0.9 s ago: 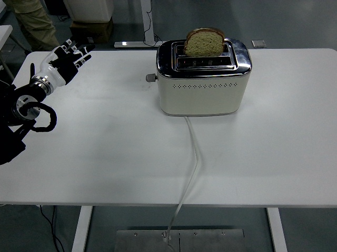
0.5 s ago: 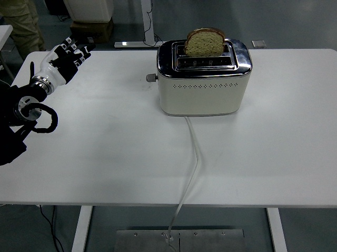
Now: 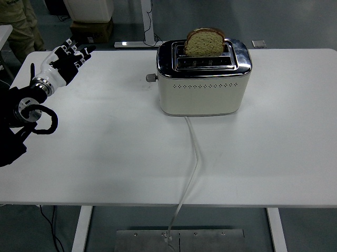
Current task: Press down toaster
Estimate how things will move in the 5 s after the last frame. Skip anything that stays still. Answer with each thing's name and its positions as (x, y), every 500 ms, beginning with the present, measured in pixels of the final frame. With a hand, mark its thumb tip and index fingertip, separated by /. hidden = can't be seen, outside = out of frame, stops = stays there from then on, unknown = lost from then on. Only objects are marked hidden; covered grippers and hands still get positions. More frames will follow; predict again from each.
slice of bread: (204, 45) (204, 45) (204, 45) (204, 45) (204, 45) (204, 45) (204, 46) (204, 48) (204, 52) (204, 56) (204, 59)
gray toaster lever: (151, 78) (151, 78) (151, 78) (151, 78) (151, 78) (151, 78) (151, 78) (152, 80) (152, 83) (152, 86) (153, 88)
left robot hand: (95, 47)/(78, 34) (107, 45)/(90, 29) (112, 38)/(101, 11) (125, 70)/(128, 29) (115, 100)/(131, 60) (127, 107)/(143, 68) (129, 109)/(146, 72) (131, 115)/(148, 78) (135, 118)/(151, 82) (137, 122)/(152, 85) (139, 126)/(153, 88)

